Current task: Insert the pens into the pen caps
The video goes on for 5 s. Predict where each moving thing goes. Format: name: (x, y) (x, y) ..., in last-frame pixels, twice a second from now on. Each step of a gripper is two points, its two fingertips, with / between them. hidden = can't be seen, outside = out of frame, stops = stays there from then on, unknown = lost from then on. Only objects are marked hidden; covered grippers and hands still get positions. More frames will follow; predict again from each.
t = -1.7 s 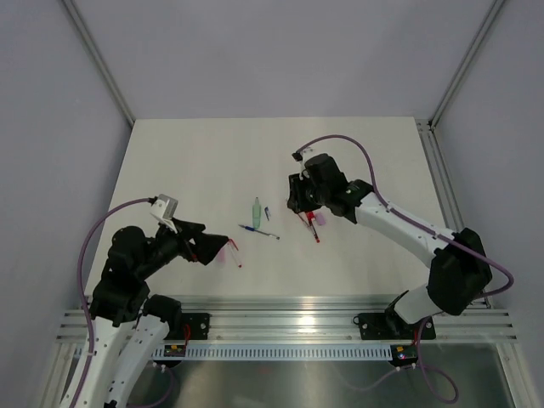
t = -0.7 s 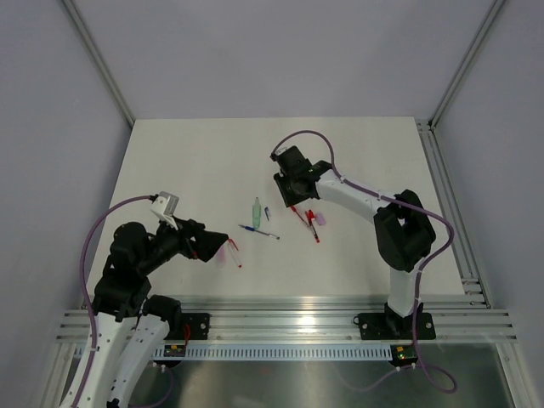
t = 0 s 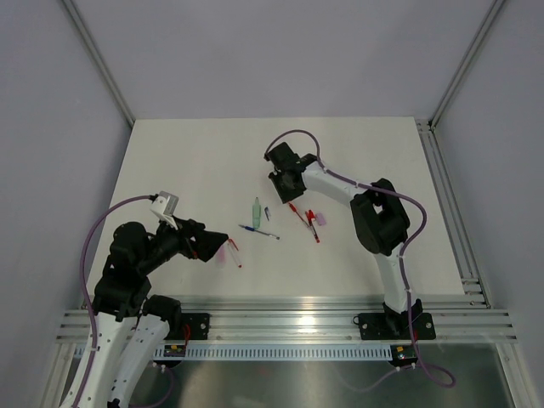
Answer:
clear pen with red grip: (301, 217) (298, 216) (294, 210) (274, 207) (241, 220) (229, 222) (218, 220) (194, 213) (185, 214) stops
robot's left gripper: (205, 225)/(227, 234) (205, 225)/(227, 234) (206, 225)/(227, 234) (213, 228)/(231, 235) (225, 233)/(235, 238) (230, 236)/(233, 238) (229, 237)/(229, 237) (202, 225)/(203, 225) (192, 226)/(193, 226) stops
robot's right gripper: (285, 201)/(290, 199) (288, 204)/(292, 202) (289, 202)/(289, 202) (272, 182)/(272, 182) (240, 198)/(240, 198) (230, 201)/(230, 201) (220, 206)/(231, 204) (240, 225)/(242, 224) (236, 244)/(240, 242) stops

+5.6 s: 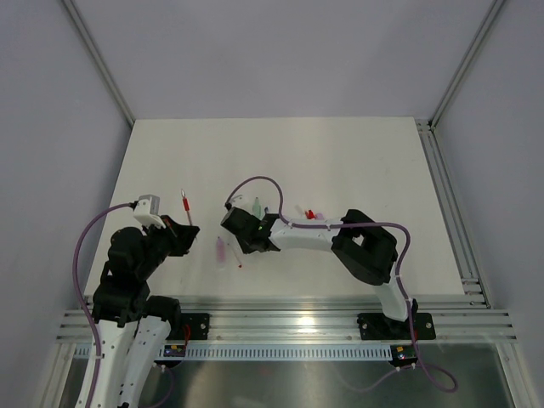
clear pen with red grip: (188, 214) (190, 213) (192, 213) (192, 212) (193, 212) (201, 213) (218, 219) (226, 223) stops
slim red pen cap: hidden hidden (255, 244) (254, 244) (252, 243) hidden (243, 192) (234, 186) (228, 185) (226, 192) (226, 193)
robot's left gripper: (196, 227)/(197, 227) (198, 225)/(199, 225) (199, 225)/(200, 225) (199, 225)/(200, 225) (200, 225)/(200, 225) (205, 226)/(205, 226) (228, 231)/(228, 231) (231, 238)/(231, 238) stops
robot's right gripper: (248, 244)/(250, 243) (250, 246)/(255, 244) (250, 244)/(254, 242) (249, 242)/(252, 240) (247, 241)/(249, 239) (254, 239)/(254, 239) (254, 205)/(254, 205) (233, 178)/(233, 178) (227, 181)/(227, 181) (228, 189)/(228, 189) (228, 188)/(228, 188)

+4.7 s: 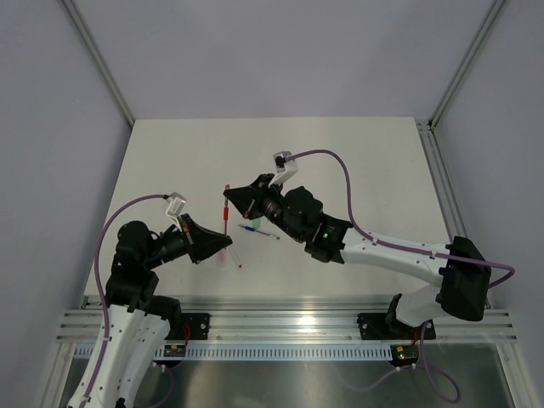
clear pen with red grip: (225, 224) (226, 223) (226, 222) (226, 222) (226, 223) (228, 223) (233, 222) (242, 215) (287, 189) (335, 193) (346, 200)
slim red pen cap: (226, 195) (227, 192) (226, 192) (225, 195) (226, 198) (228, 201) (234, 201) (245, 195) (290, 171) (338, 177) (351, 187)
robot's left gripper: (231, 238)/(231, 238) (231, 238)/(231, 238) (231, 237)/(231, 238) (231, 237)/(231, 237) (231, 238)/(231, 239) (232, 237)/(232, 237) (235, 237)/(235, 237) (230, 230)/(235, 233) (220, 238)/(234, 247) (216, 229)/(234, 238) (217, 233)/(235, 243)
robot's right gripper: (228, 191)/(228, 191) (228, 186)/(228, 186) (228, 186)/(228, 186) (226, 191)/(226, 191) (226, 198)/(226, 198) (227, 199)/(227, 199) (234, 201)/(234, 201) (234, 206)/(234, 206) (303, 162)/(303, 162) (355, 179)/(355, 179) (351, 187)/(355, 187)

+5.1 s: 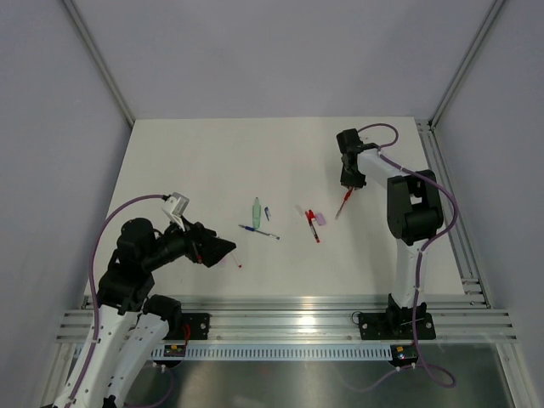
red pen with dark barrel: (312, 227) (312, 227) (312, 227) (312, 227) (312, 227) (312, 227) (312, 227) (311, 227) (311, 224) (306, 218) (294, 208)
robot's left gripper: (216, 233)/(235, 243) (213, 231)/(233, 239) (203, 227)/(224, 230) (205, 226)/(226, 230) (208, 227)/(229, 232) (209, 227)/(229, 232) (209, 227)/(229, 232) (208, 227)/(229, 231) (210, 227)/(230, 232) (216, 228)/(234, 231) (262, 244)/(274, 247)
robot's right gripper: (350, 187)/(355, 188) (345, 180)/(357, 182) (297, 213)/(308, 210) (298, 218)/(301, 217) (309, 219)/(313, 219) (311, 224)/(315, 224) (311, 227)/(314, 227) (310, 228)/(313, 228) (310, 227)/(310, 227) (310, 217)/(311, 217) (296, 211)/(296, 211)

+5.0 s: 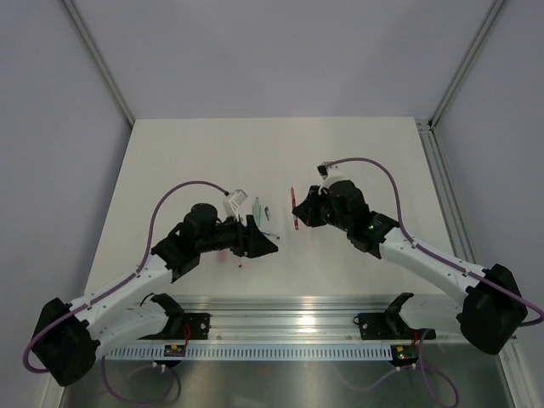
red pen with dark barrel: (294, 208) (291, 205) (289, 206) (288, 207) (276, 208) (236, 213) (207, 224) (204, 229) (202, 228) (203, 227) (206, 226)
robot's left gripper: (265, 244)/(276, 246) (283, 225)/(292, 227) (288, 221)/(294, 222) (290, 217)/(296, 218) (289, 217)/(290, 218) (235, 225)/(236, 226) (213, 237)/(214, 238) stops
robot's right gripper: (295, 210)/(295, 210) (291, 207)/(292, 207) (290, 207)/(290, 207) (289, 209)/(289, 209) (287, 210)/(290, 209) (293, 208)/(295, 207) (303, 209)/(306, 208) (301, 208)/(306, 208) (298, 210)/(301, 209) (296, 208)/(301, 207) (297, 204)/(300, 204)

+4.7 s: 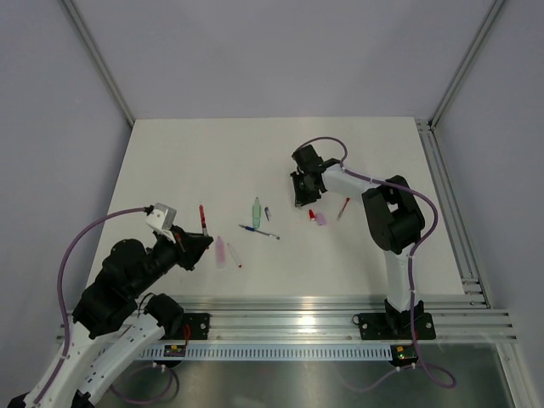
red pen with dark barrel: (204, 226) (208, 225) (217, 227) (211, 229) (208, 229) (207, 229) (207, 228) (222, 231) (240, 237) (262, 252) (264, 252)
clear pen cap: (299, 208) (297, 209) (287, 224) hidden hidden (292, 229) (292, 229) (288, 229) (282, 228) (267, 215) (265, 216)
robot's left gripper: (210, 236)/(211, 237) (214, 235)/(215, 236) (220, 239)/(221, 240) (216, 239)/(217, 240) (214, 238)/(216, 239) (213, 238)/(215, 239) (213, 238)/(214, 238) (216, 238)/(217, 238) (245, 248)/(246, 249) (267, 265)/(268, 265) (267, 262)/(268, 263)
robot's right gripper: (298, 205)/(300, 205) (296, 207)/(298, 207) (288, 231)/(290, 231) (291, 232)/(298, 231) (292, 229)/(297, 227) (291, 228)/(294, 227) (289, 228)/(294, 226) (291, 227)/(291, 227) (283, 223)/(283, 223) (269, 212)/(269, 212) (267, 213)/(267, 213)

